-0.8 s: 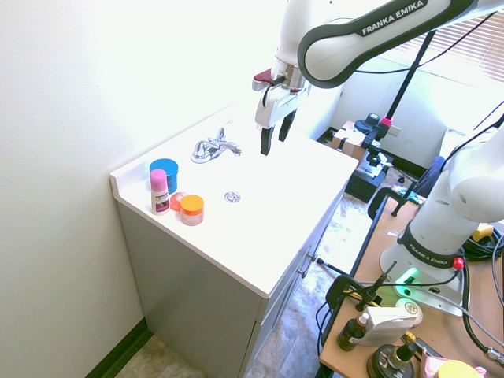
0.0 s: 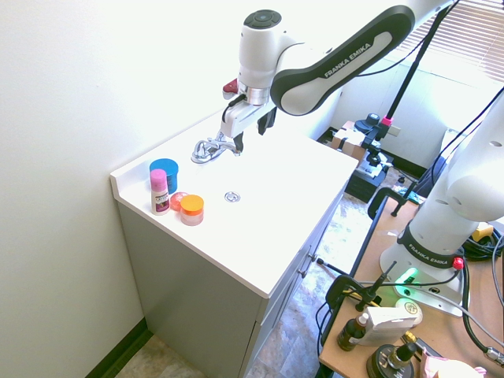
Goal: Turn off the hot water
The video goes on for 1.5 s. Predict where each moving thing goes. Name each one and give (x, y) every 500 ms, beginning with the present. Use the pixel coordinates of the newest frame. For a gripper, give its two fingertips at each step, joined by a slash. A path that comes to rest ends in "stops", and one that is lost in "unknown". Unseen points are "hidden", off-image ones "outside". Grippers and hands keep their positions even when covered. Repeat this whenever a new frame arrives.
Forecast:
robot gripper: (239, 152)/(261, 135) (224, 143)/(245, 128) (210, 146)/(231, 130) (202, 149)/(222, 132)

